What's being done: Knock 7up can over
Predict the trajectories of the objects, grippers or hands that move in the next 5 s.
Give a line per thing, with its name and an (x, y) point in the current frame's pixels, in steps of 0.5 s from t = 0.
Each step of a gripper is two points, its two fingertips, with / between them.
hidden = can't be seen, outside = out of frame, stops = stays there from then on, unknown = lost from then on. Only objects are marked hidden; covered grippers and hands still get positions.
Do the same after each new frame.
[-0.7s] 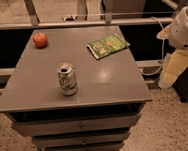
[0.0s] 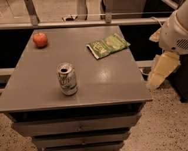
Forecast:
7up can: (67, 79) (67, 79) (67, 79) (67, 79) (67, 79) (67, 79) (67, 79) (67, 78) (67, 73) (69, 66) (70, 59)
robot gripper: (151, 87)/(150, 39) (123, 88)/(133, 45) (105, 89)/(121, 49) (94, 90)/(113, 52) (86, 93)/(105, 55) (72, 95)/(92, 59) (62, 93)/(85, 59) (54, 87)/(81, 55) (55, 75)/(84, 46) (59, 64)/(90, 38) (64, 61)/(95, 37)

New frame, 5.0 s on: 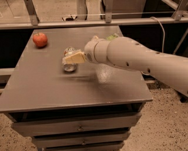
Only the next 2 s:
robot gripper: (64, 61)/(95, 37) (64, 61)/(93, 38) (72, 63)/(97, 38) (82, 65)/(103, 39) (92, 68)/(110, 39)

